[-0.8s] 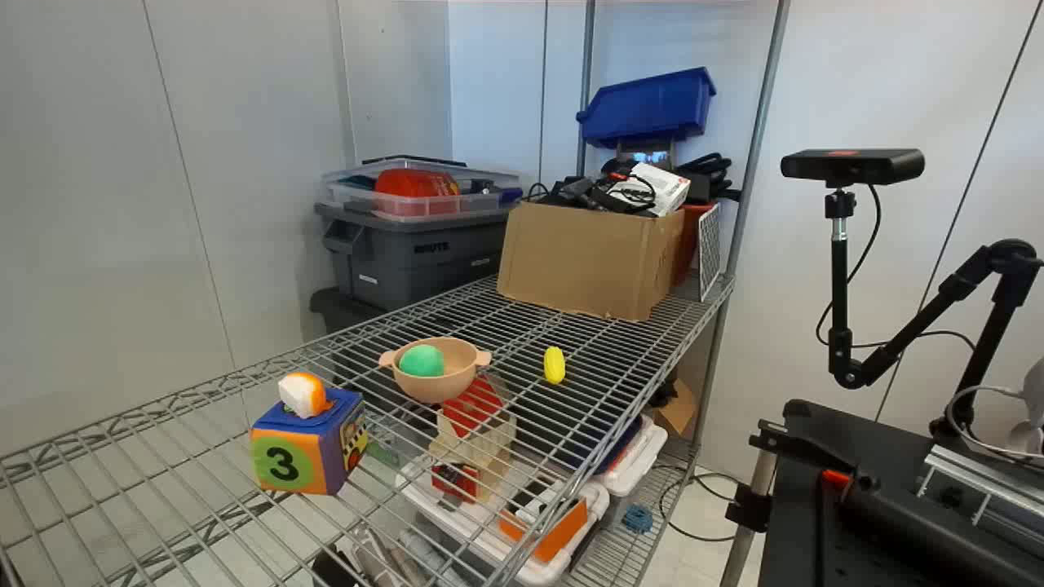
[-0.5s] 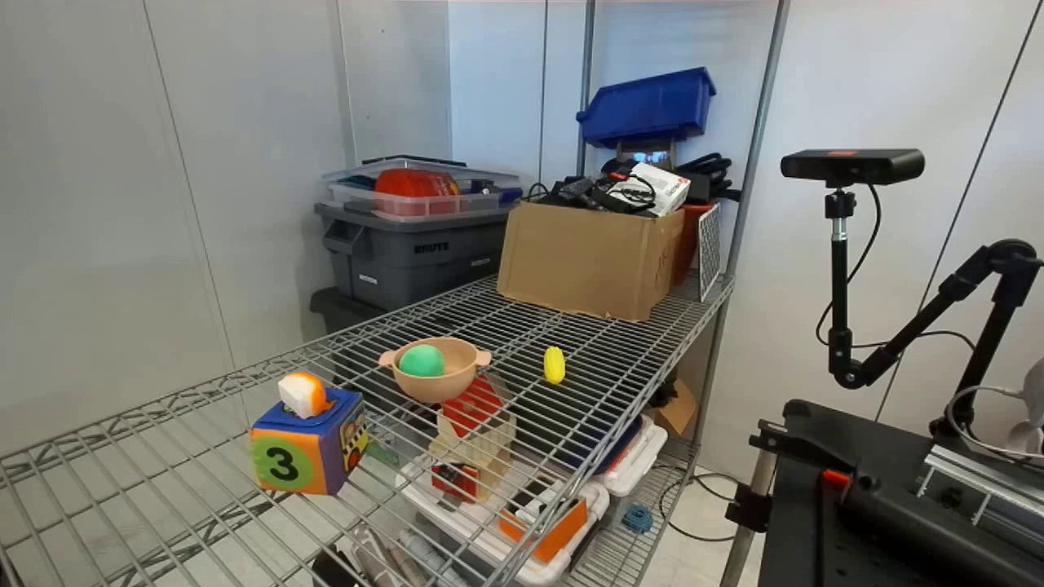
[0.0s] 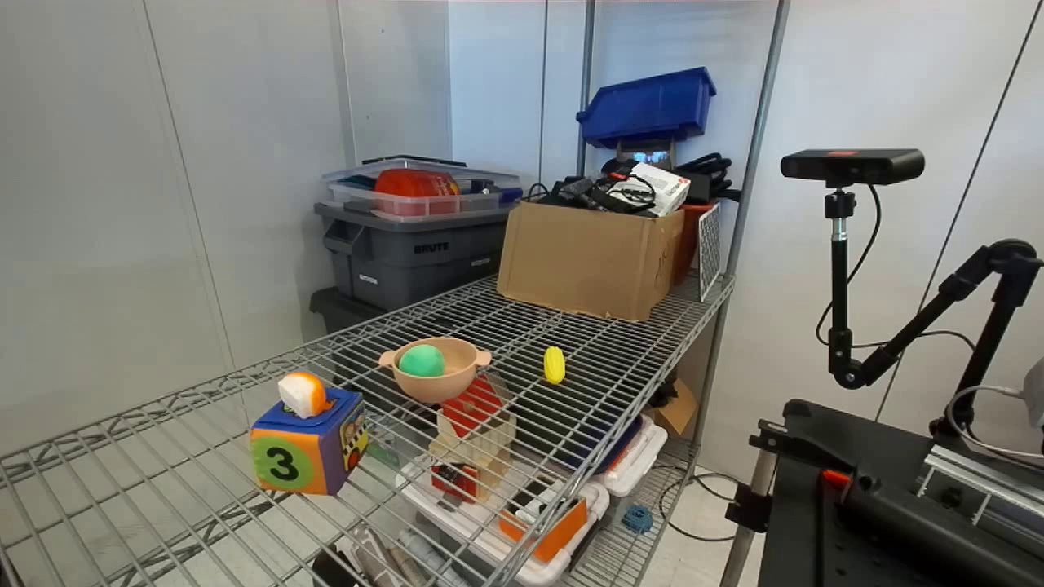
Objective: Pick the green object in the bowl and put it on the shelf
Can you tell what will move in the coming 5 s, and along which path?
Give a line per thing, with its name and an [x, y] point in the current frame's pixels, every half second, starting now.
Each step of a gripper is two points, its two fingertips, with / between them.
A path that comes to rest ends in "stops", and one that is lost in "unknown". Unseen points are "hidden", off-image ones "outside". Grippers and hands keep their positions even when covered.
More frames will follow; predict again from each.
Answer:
gripper: outside outside outside [527, 81]/[449, 62] [476, 189]/[400, 185] [470, 260]/[398, 263] [492, 311]/[429, 321] [490, 332]/[433, 340] [483, 345]/[426, 351] [468, 341]/[411, 343] [462, 341]/[406, 342]

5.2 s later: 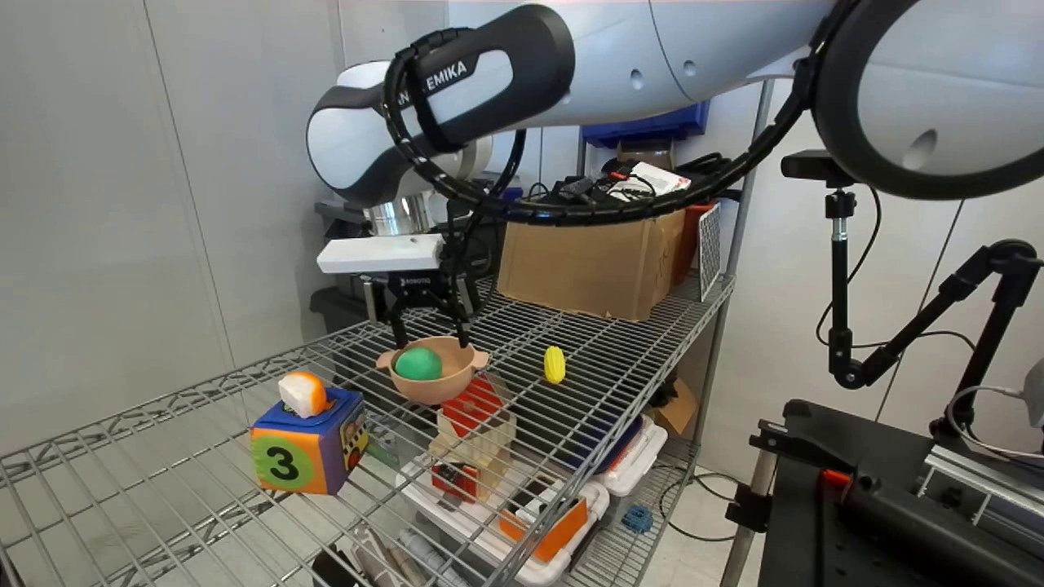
green plush toy: [418, 369] [422, 370] [440, 372] [438, 370] [407, 357] [351, 317] [374, 254] [453, 256] [507, 273] [539, 284] [546, 289]
peach bowl with two handles: [432, 370] [435, 371] [450, 377] [449, 377] [437, 378] [413, 381] stops
gripper: [464, 344]/[407, 345] [470, 354]/[415, 357] [462, 354]/[436, 355] [458, 351]/[453, 351] [424, 355]/[419, 355] [371, 305]/[365, 304] [396, 245]/[390, 245] [468, 248]/[463, 249] [519, 265]/[514, 266] [550, 274]/[545, 275] [556, 278]/[551, 279]

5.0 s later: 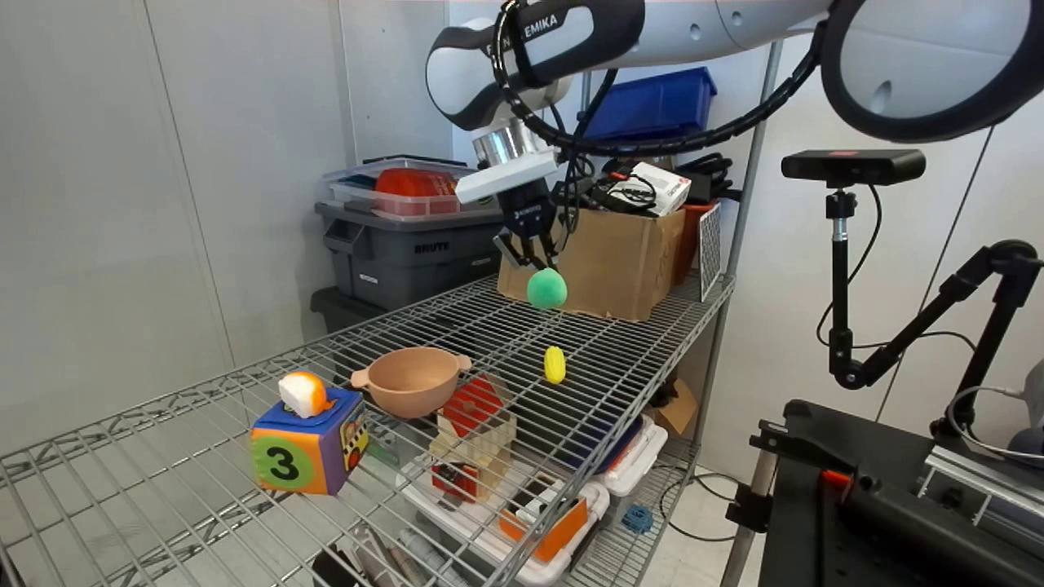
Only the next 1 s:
green plush toy: [546, 289] [532, 294] [512, 347]
gripper: [556, 278]/[551, 279] [542, 279]/[538, 281] [550, 276]/[526, 282]

